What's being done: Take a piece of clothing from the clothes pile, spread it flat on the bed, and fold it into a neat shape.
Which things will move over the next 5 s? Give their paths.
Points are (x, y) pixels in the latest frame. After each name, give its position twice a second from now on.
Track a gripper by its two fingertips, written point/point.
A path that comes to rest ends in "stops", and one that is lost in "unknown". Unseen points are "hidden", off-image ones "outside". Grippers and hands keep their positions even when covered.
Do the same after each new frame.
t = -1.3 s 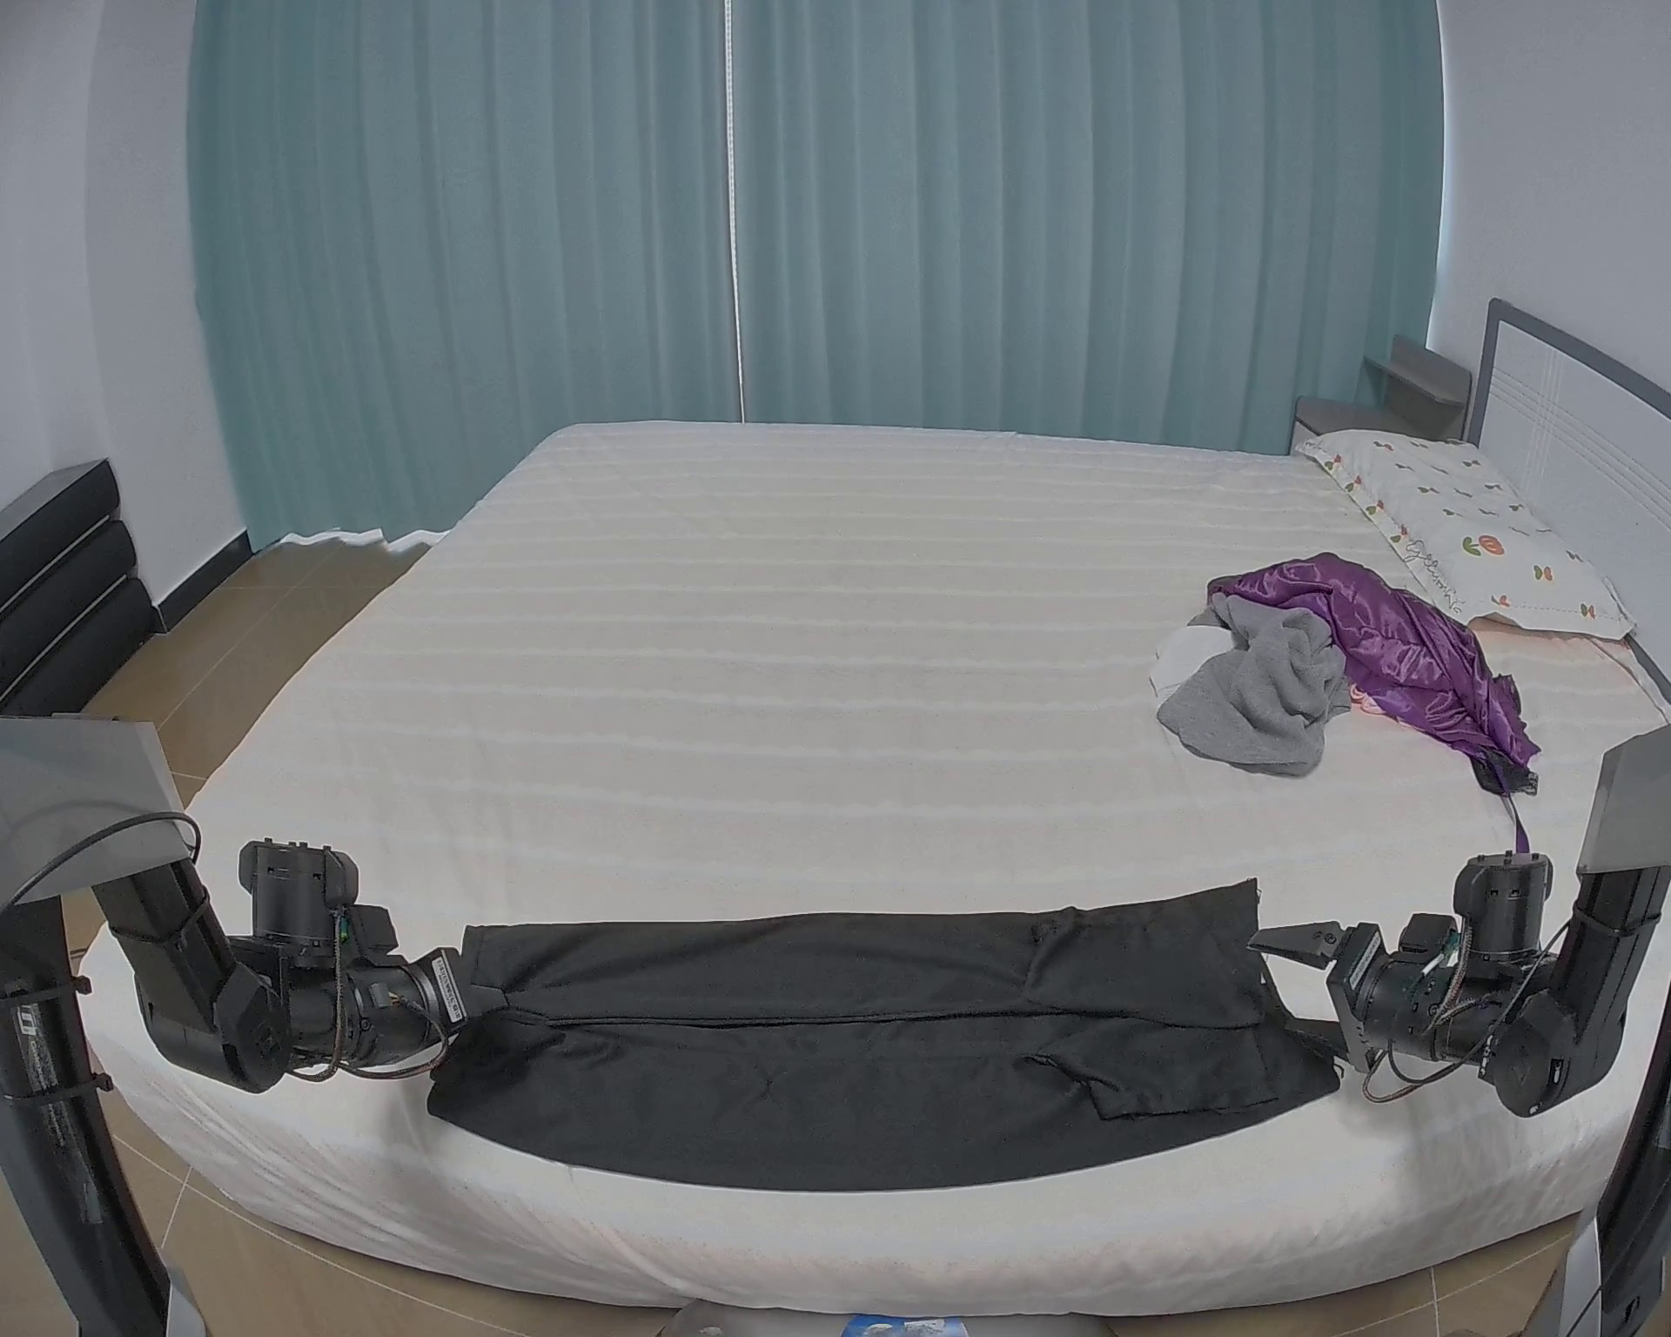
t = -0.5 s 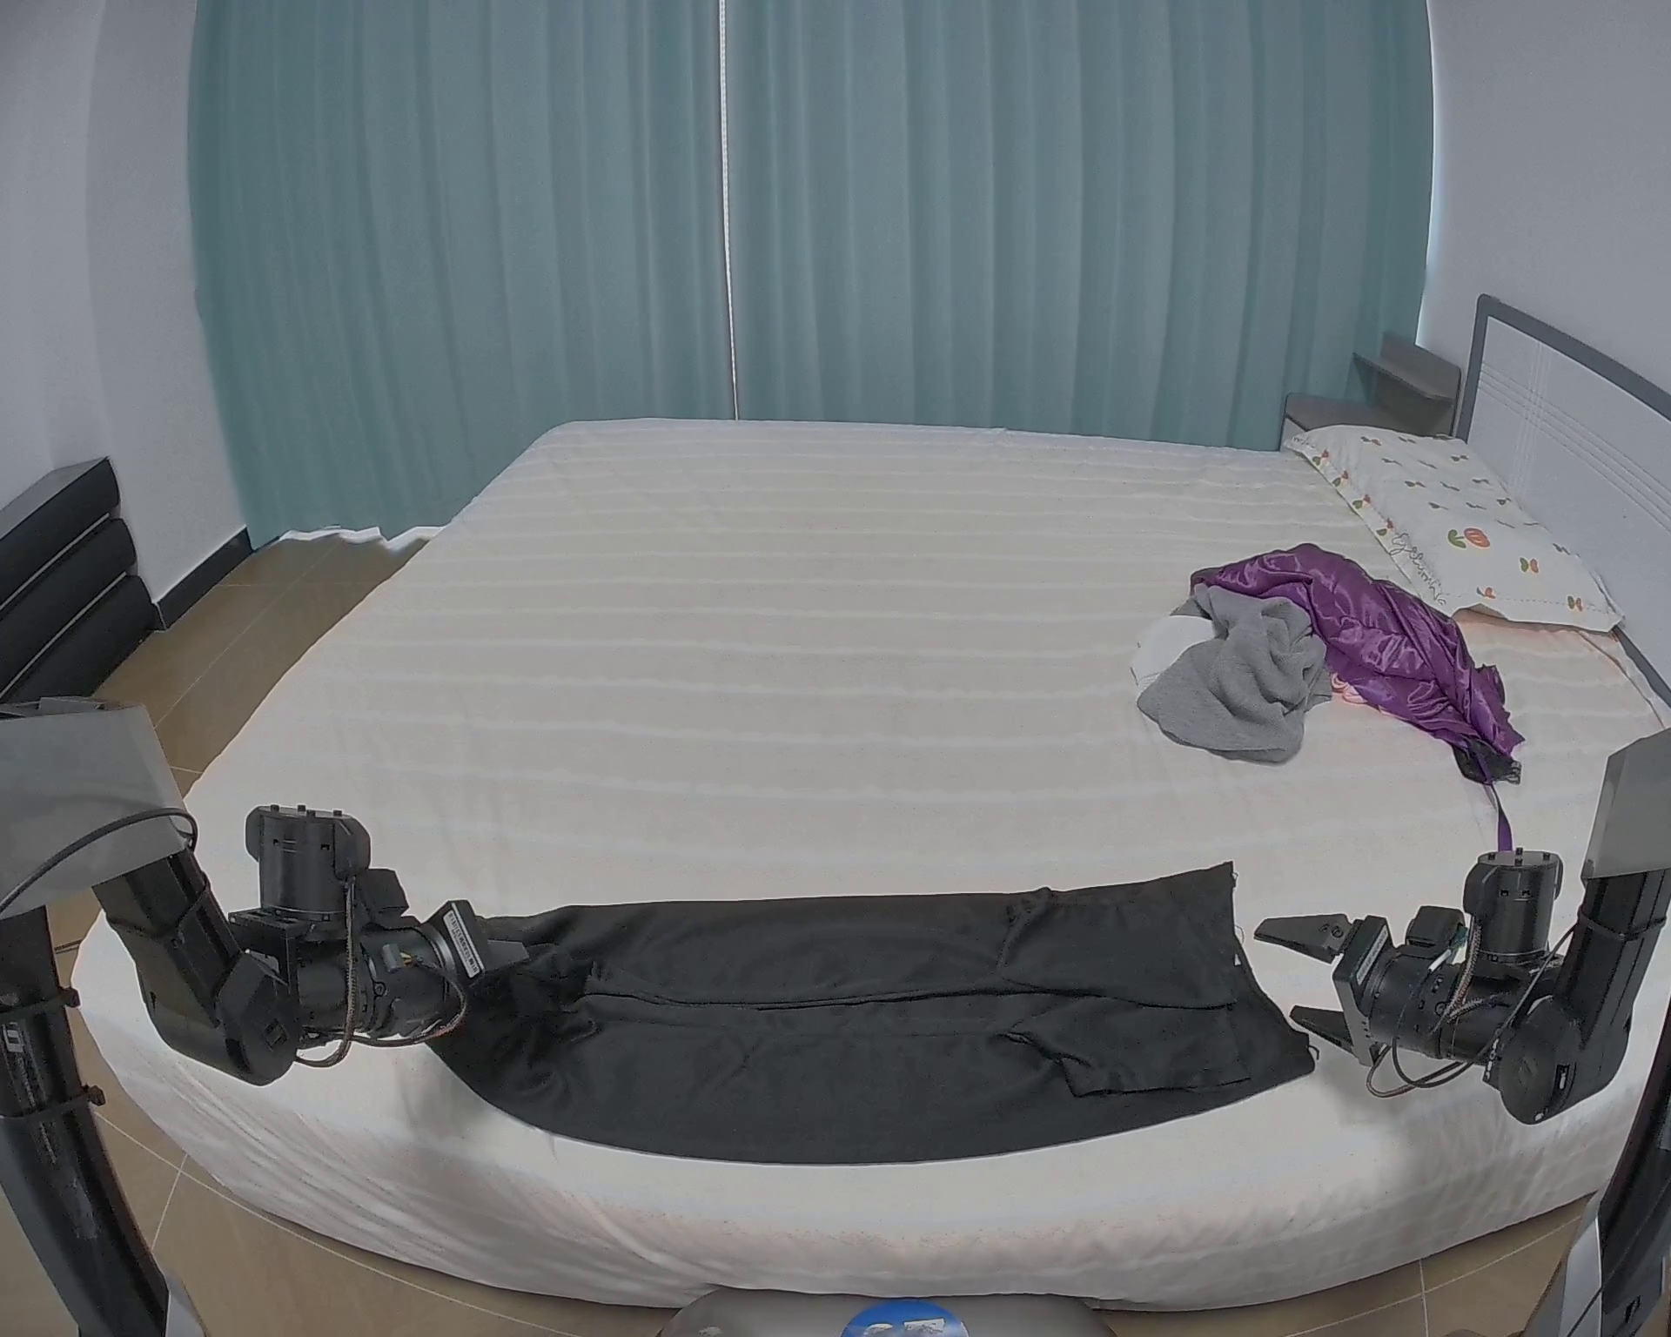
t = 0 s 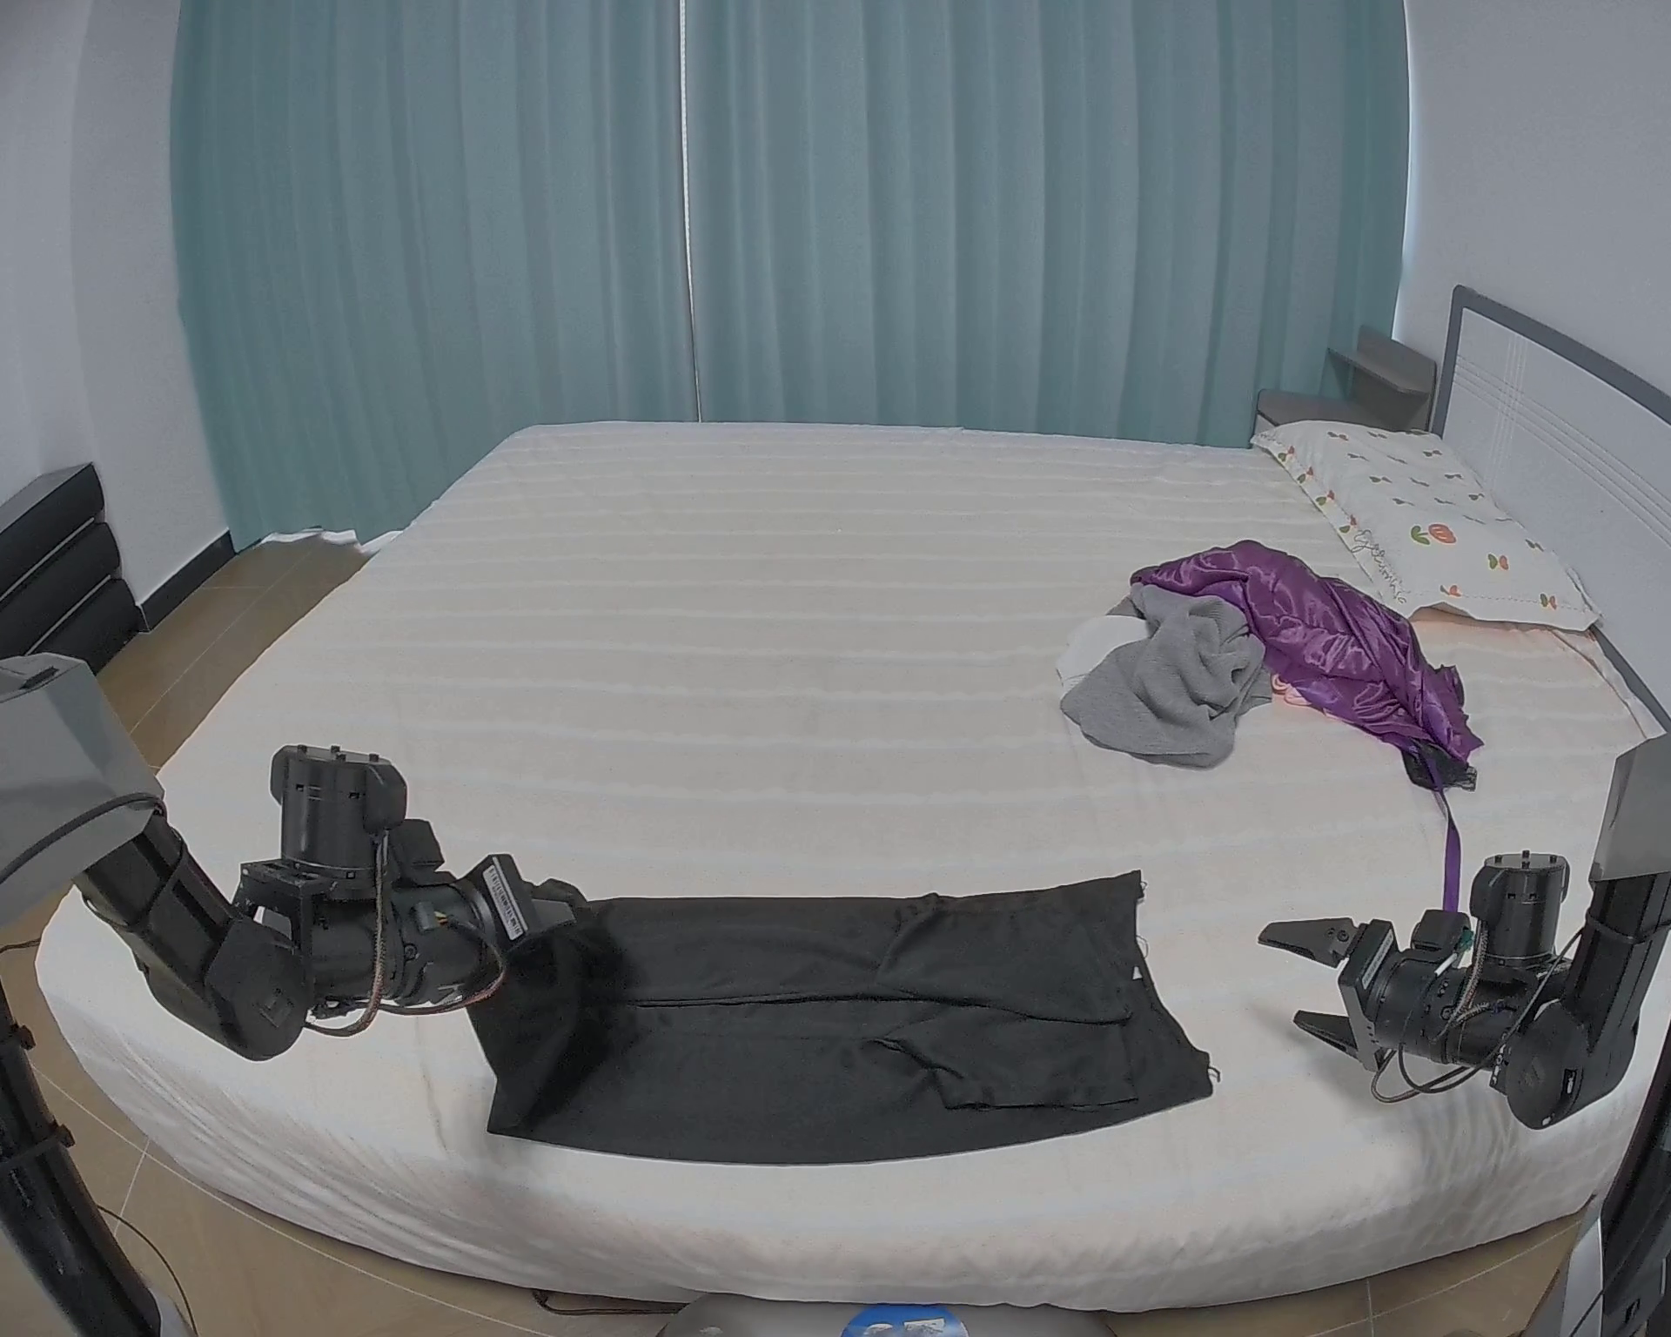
black trousers: (833, 1021) (783, 1023) (734, 1025) (694, 1026) (694, 1029) (694, 1021) (708, 1005) (721, 990) (825, 995) (835, 1005) (887, 1011)
robot's left gripper: (558, 915)/(564, 910) (654, 884)/(662, 879) (767, 882)/(777, 879) (757, 935)/(864, 894) (662, 959)/(772, 891) (589, 1044)/(676, 961) (549, 1093)/(618, 1002) (525, 1105)/(579, 1007) (519, 1116)/(573, 1018) (515, 1116)/(565, 1015) (514, 1108)/(562, 1006)
robot's right gripper: (1268, 936)/(1301, 1016) (1269, 933)/(1303, 1013) (1269, 934)/(1303, 1014) (1269, 938)/(1303, 1017) (1266, 944)/(1301, 1024) (1264, 949)/(1298, 1027) (1238, 979)/(1276, 1054) (1262, 969)/(1298, 1045) (1250, 990)/(1288, 1063) (1206, 1020)/(1260, 1083) (1120, 1018)/(1189, 1065)

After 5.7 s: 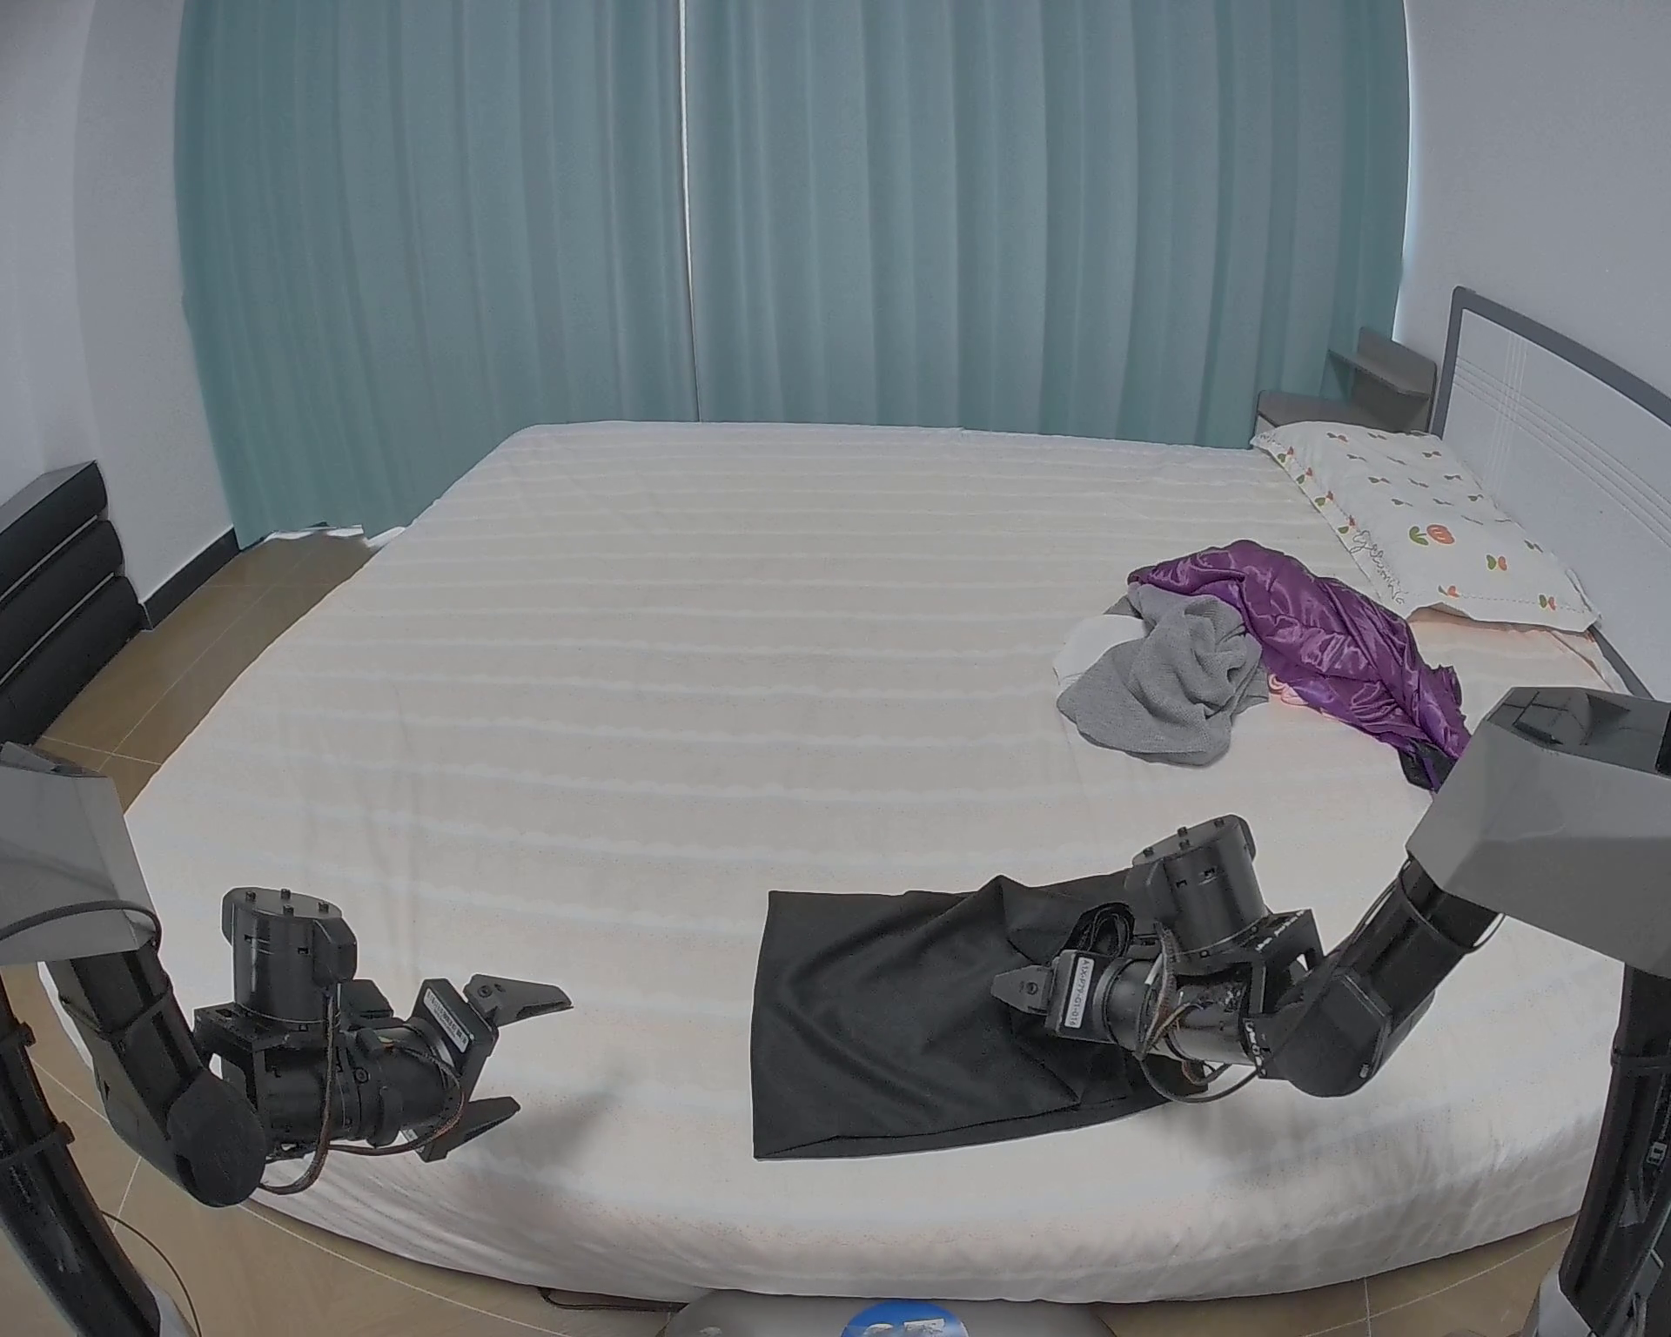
robot's right gripper: (1004, 986)/(1117, 1005) (1081, 1010)/(1196, 1017) (1203, 1025)/(1311, 1031) (1161, 971)/(1253, 995) (1179, 1006)/(1184, 1008) (1232, 1003)/(1237, 1004) (1158, 948)/(1245, 980) (1026, 939)/(1114, 987) (1030, 907)/(1112, 959) (1124, 839)/(1192, 902) (1123, 837)/(1190, 899)

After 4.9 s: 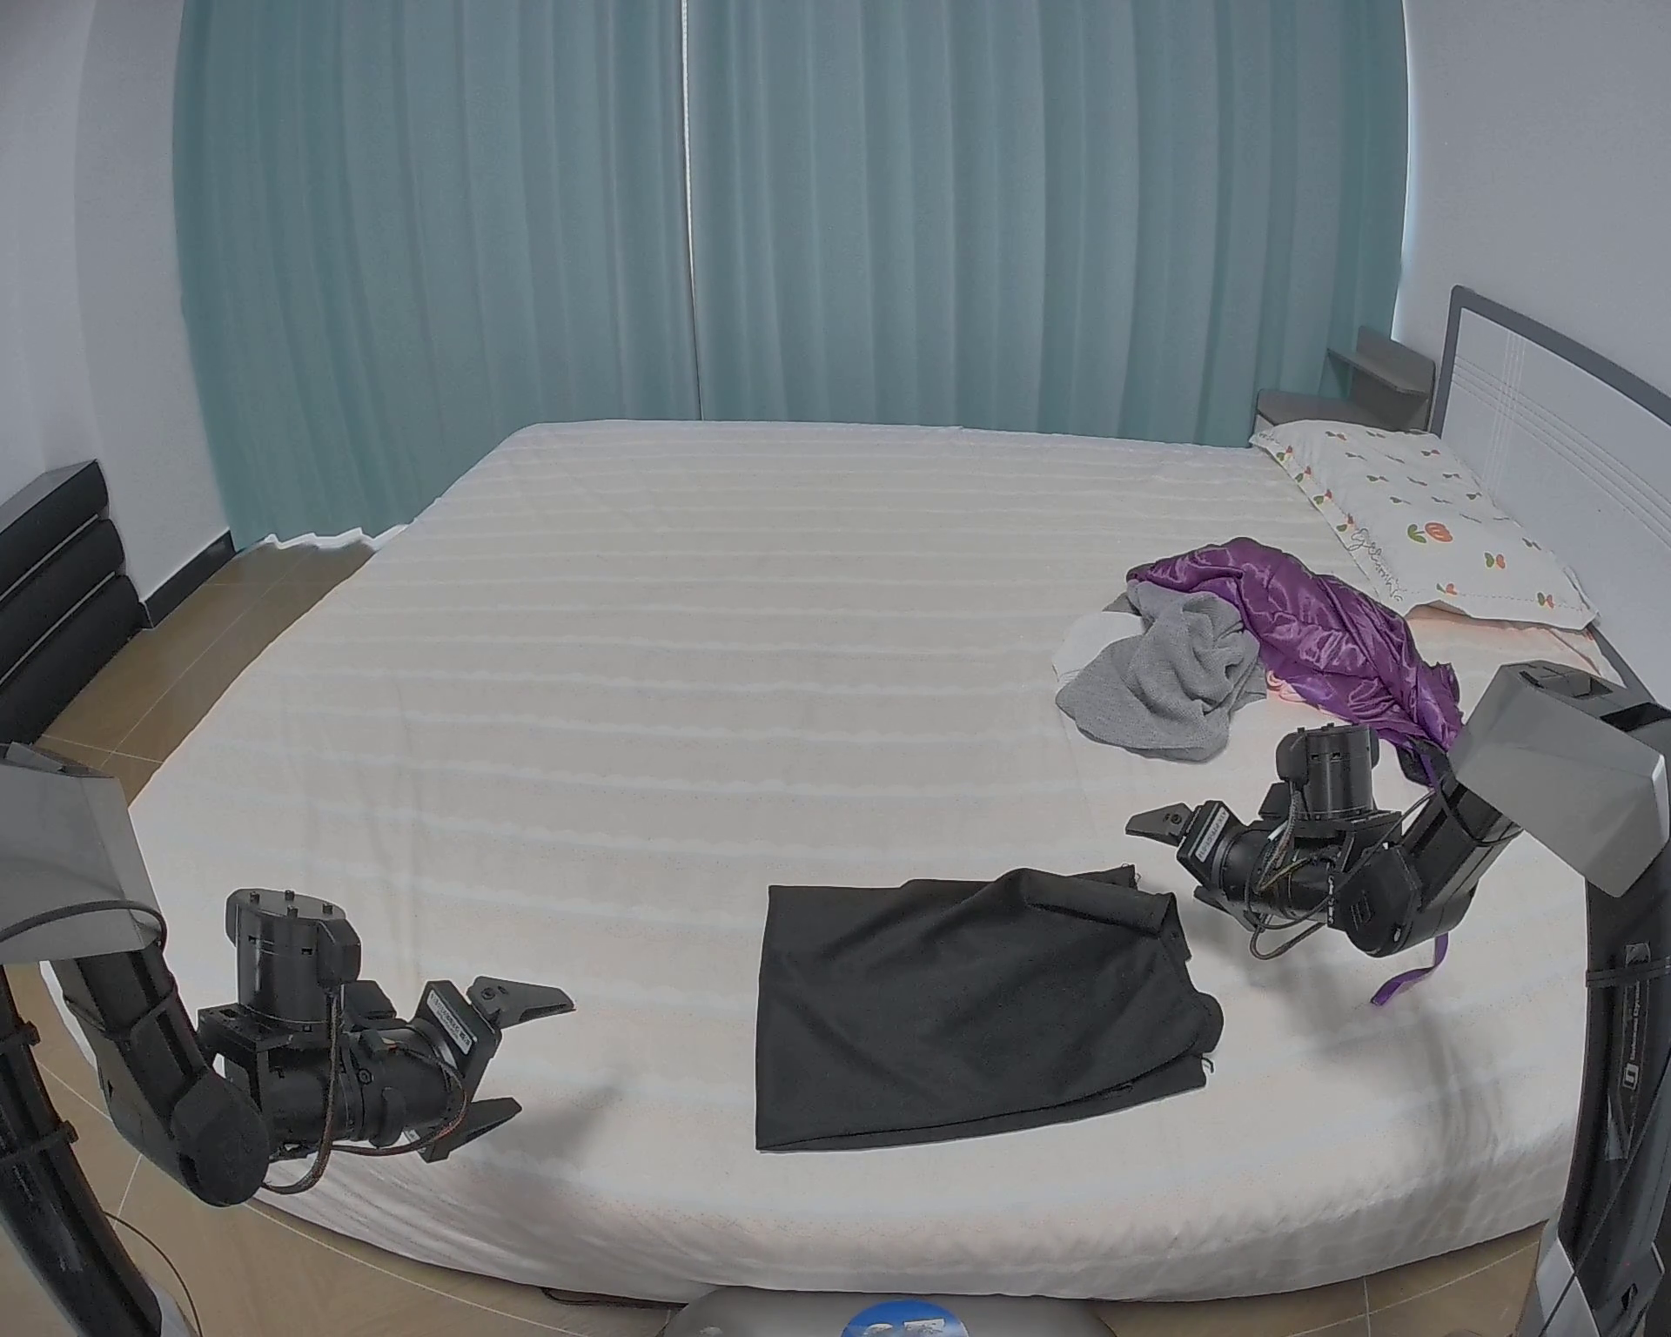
robot's left gripper: (518, 1101)/(567, 1000) (518, 1101)/(567, 1000) (518, 1101)/(567, 1000) (518, 1101)/(567, 1000) (517, 1007)/(568, 904) (636, 909)/(711, 822) (732, 919)/(820, 848) (779, 891)/(784, 887) (769, 887)/(775, 882) (765, 885)/(770, 880) (746, 904)/(790, 866)
robot's right gripper: (1132, 829)/(1198, 893) (1120, 840)/(1191, 900) (1066, 880)/(1146, 936) (1059, 844)/(1134, 901) (1115, 801)/(1181, 861) (1118, 816)/(1183, 875) (1111, 818)/(1177, 876) (1100, 822)/(1167, 879) (1091, 826)/(1157, 874) (1137, 848)/(1141, 851) (1134, 848)/(1156, 865)

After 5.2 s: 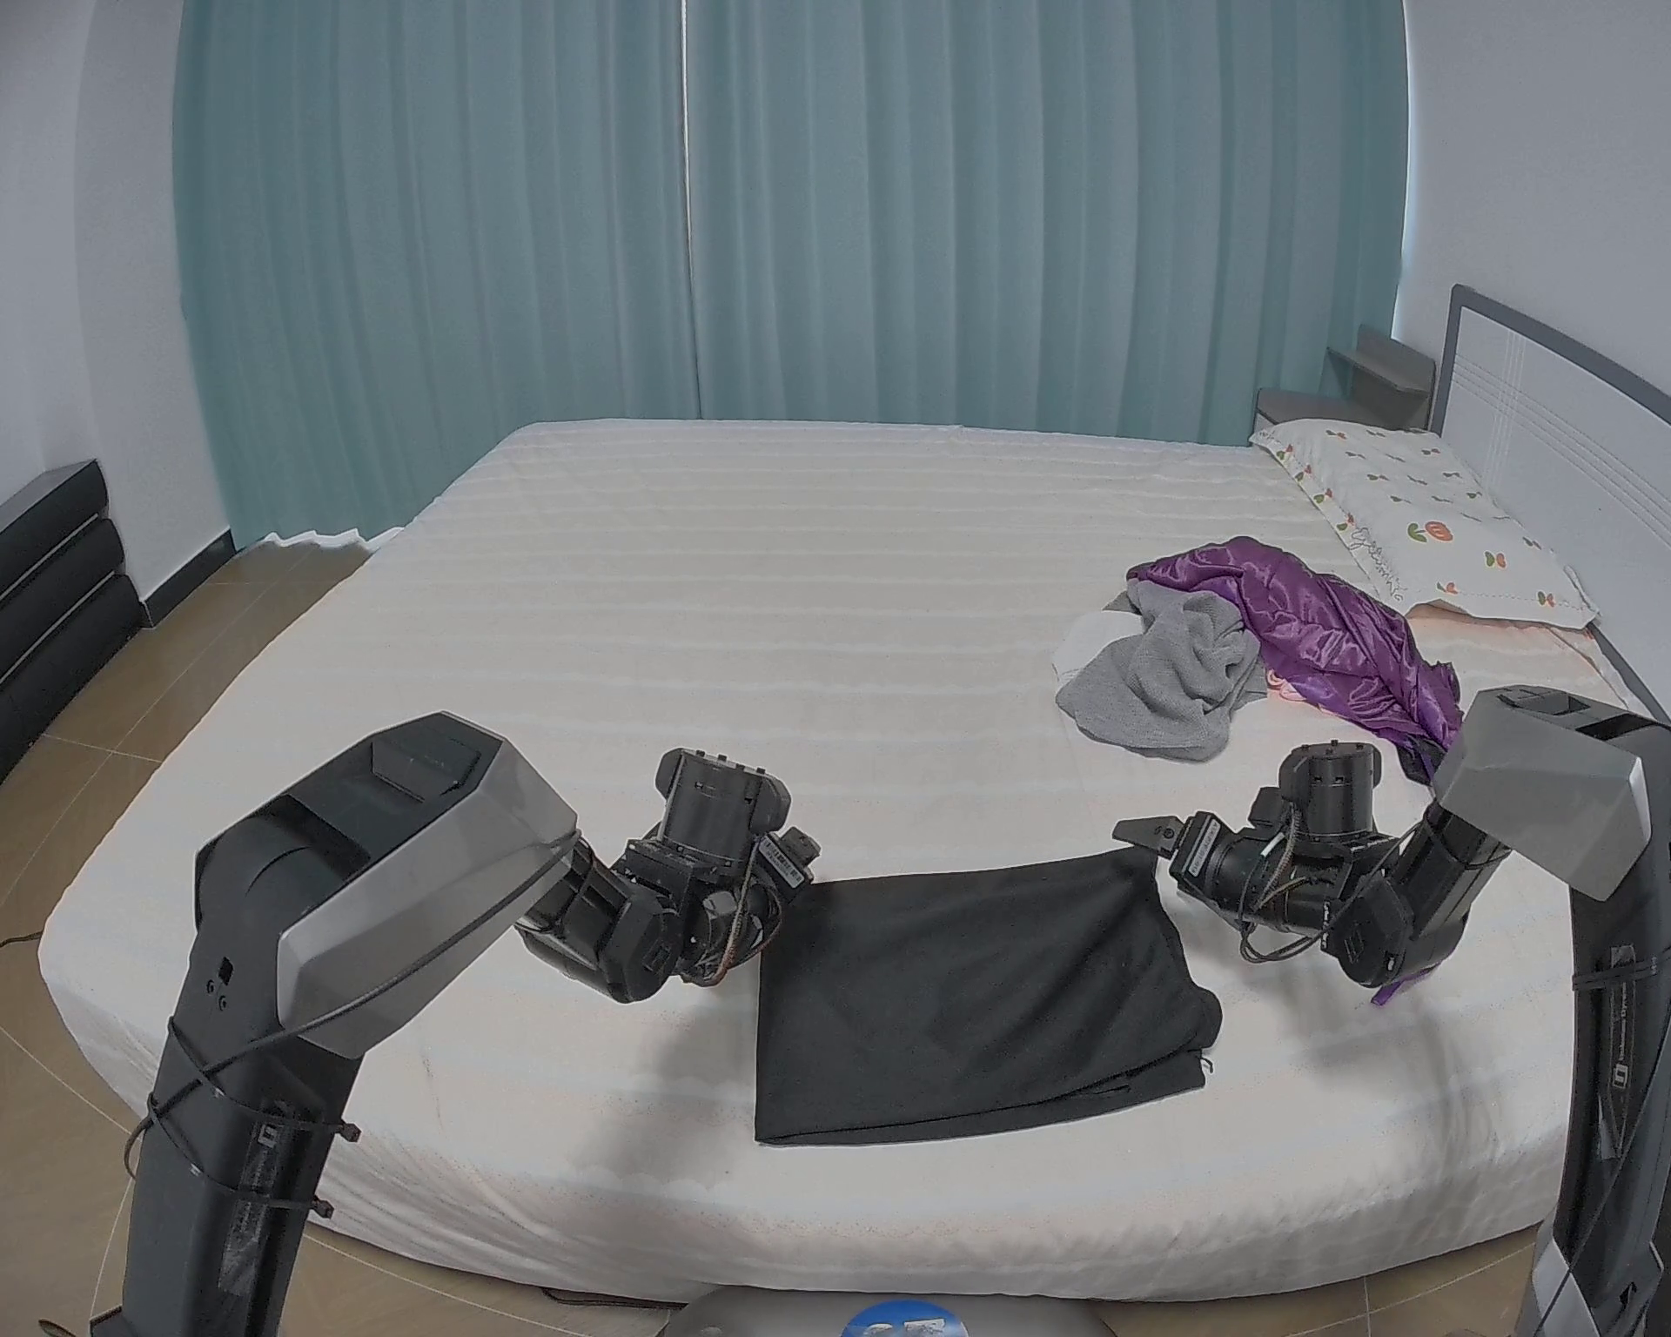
robot's left gripper: (721, 924)/(802, 848) (651, 964)/(716, 862) (625, 951)/(676, 842) (627, 962)/(678, 854) stops
robot's right gripper: (1120, 834)/(1182, 885) (1145, 923)/(1205, 973) (1149, 961)/(1210, 1007) (1142, 967)/(1205, 1011) (1152, 982)/(1219, 1020) (1197, 1021)/(1201, 1023) (1213, 1031)/(1217, 1033) (1213, 1052)/(1220, 1054) (1185, 959)/(1254, 995) (1135, 844)/(1194, 899) (1142, 847)/(1161, 865)

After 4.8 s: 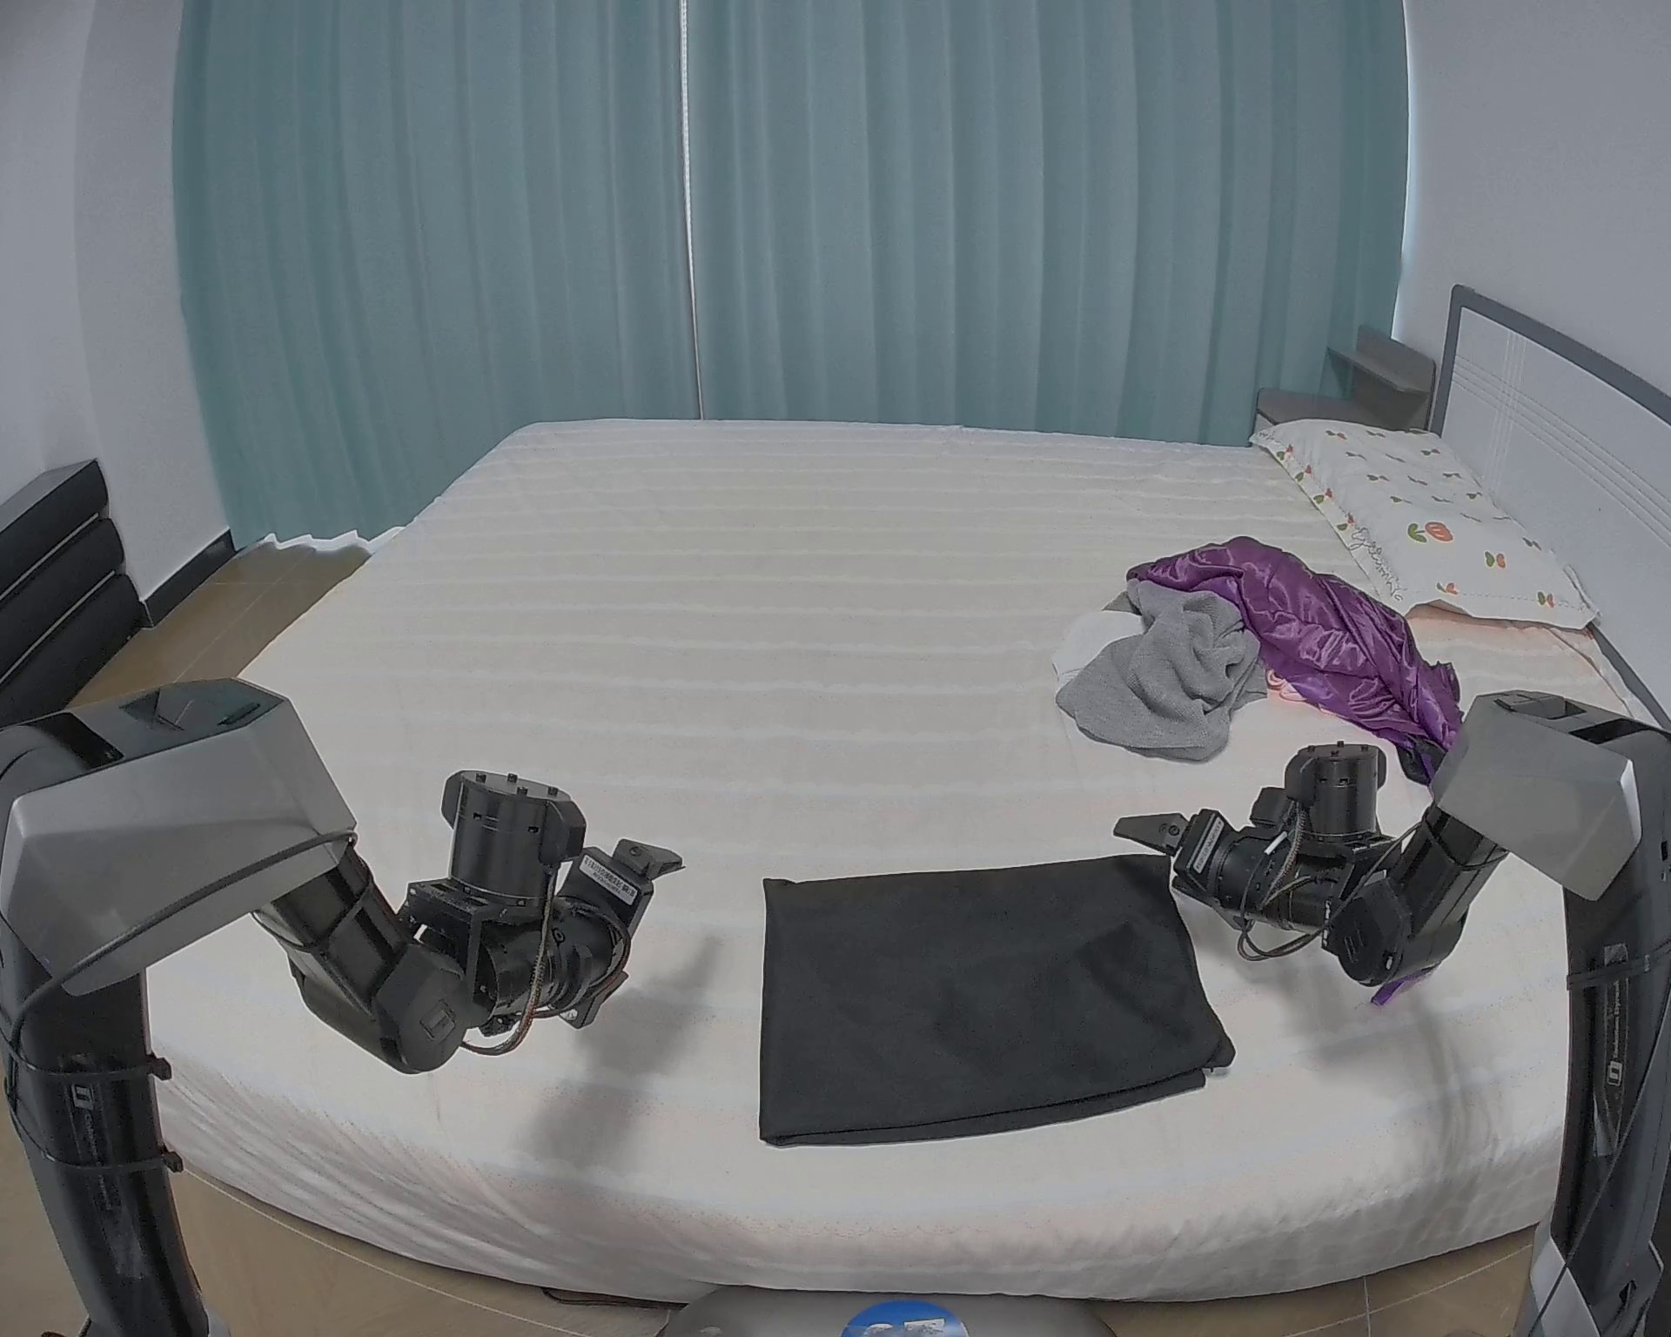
black trousers: (982, 998) (982, 998) (982, 998) (982, 998) (979, 979) (964, 965) (926, 968) (906, 974) stops
robot's left gripper: (621, 968)/(673, 860) (622, 968)/(675, 861) (622, 968)/(675, 861) (620, 981)/(674, 874) (627, 992)/(683, 886) (634, 981)/(688, 873) (631, 973)/(685, 864) (635, 965)/(691, 857) (635, 962)/(698, 862) (647, 942)/(718, 854) (645, 954)/(725, 879)
robot's right gripper: (1121, 830)/(1177, 883) (1153, 849)/(1156, 852) (1144, 825)/(1182, 869) (1202, 873)/(1249, 946) (1250, 873)/(1281, 960) (1248, 881)/(1275, 969) (1243, 889)/(1271, 977) (1237, 893)/(1266, 979) (1228, 902)/(1258, 989) (1213, 914)/(1245, 998) (1211, 916)/(1243, 1000)

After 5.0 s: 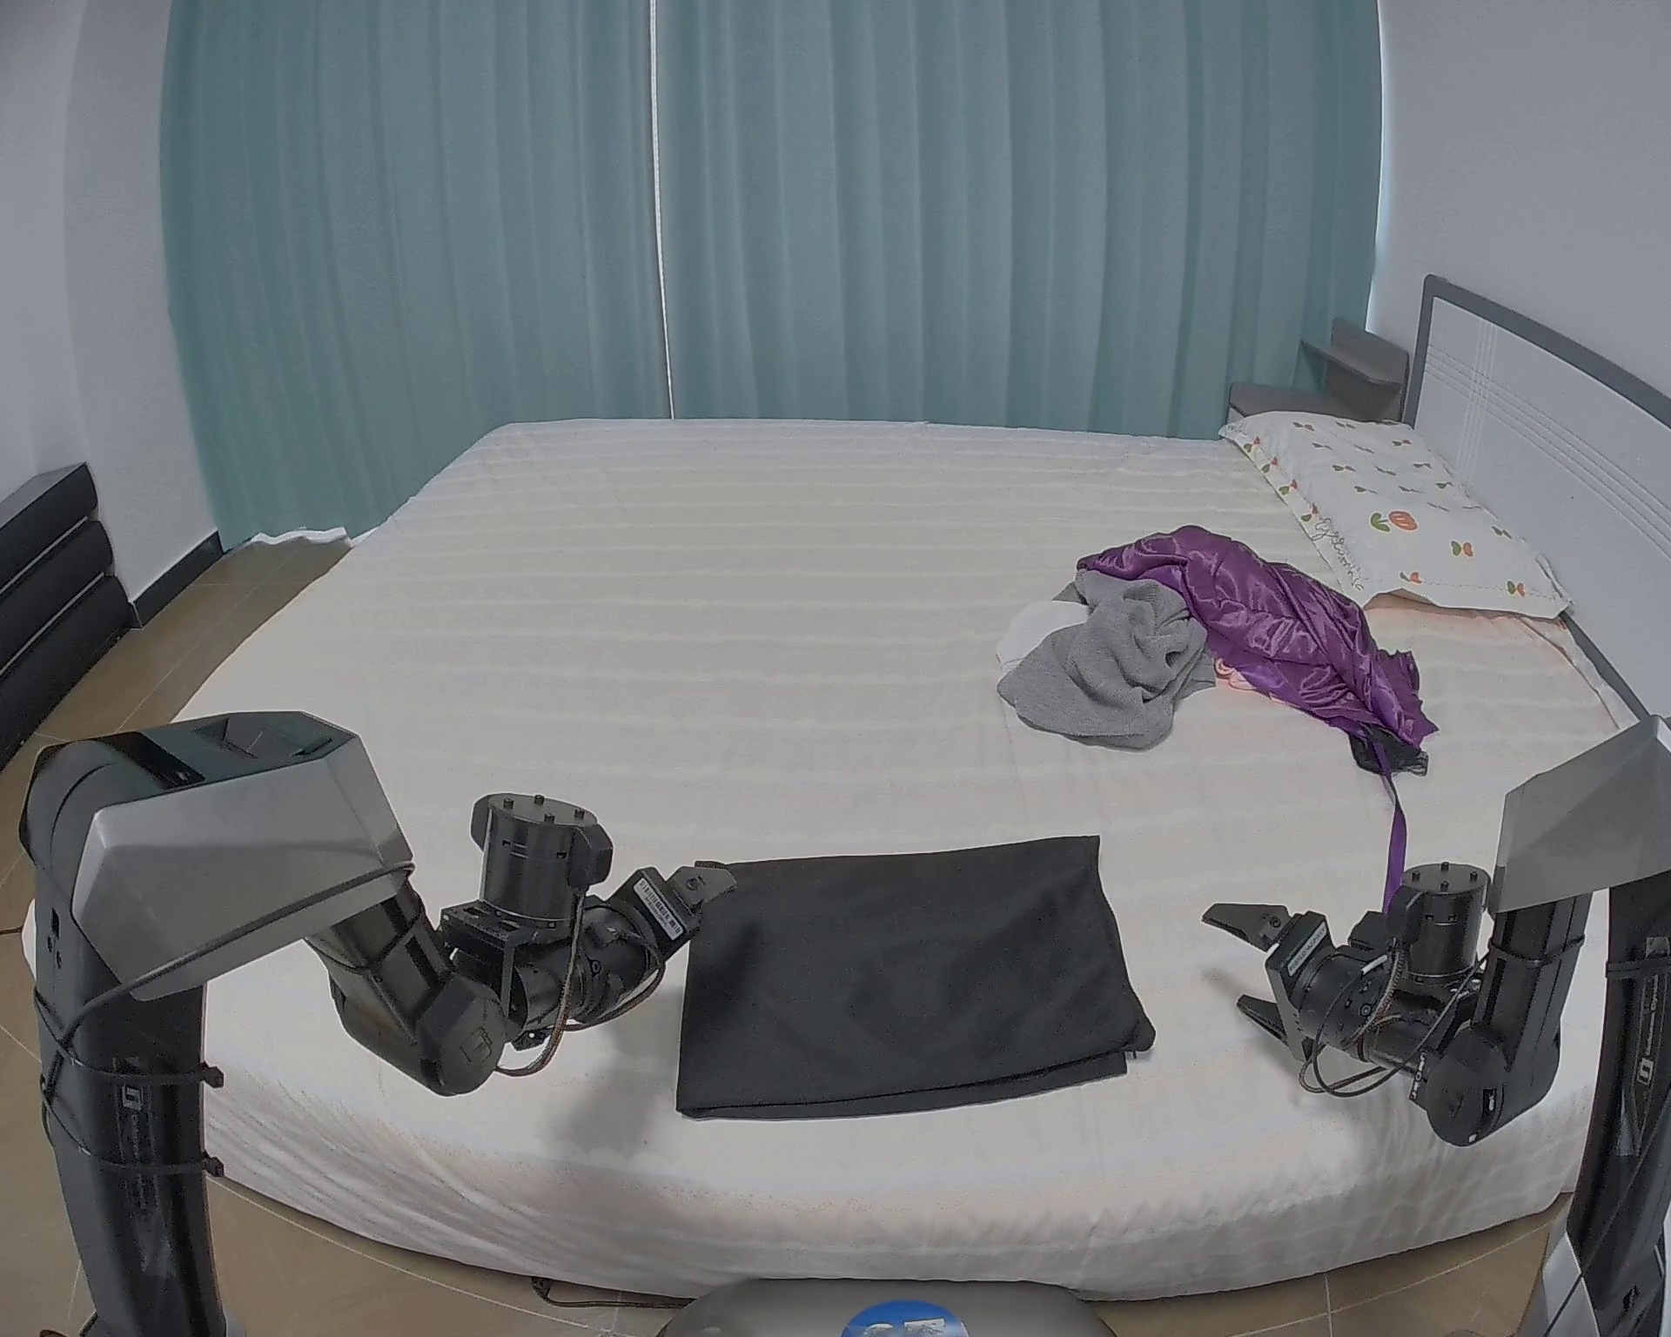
robot's left gripper: (645, 954)/(725, 879) (663, 967)/(750, 906) (675, 973)/(766, 921) (719, 959)/(725, 955) (717, 962)/(724, 958) (716, 958)/(722, 954) (705, 951)/(711, 947) (684, 938)/(690, 933) (672, 934)/(678, 930) (667, 938)/(673, 933) (653, 966)/(700, 933)

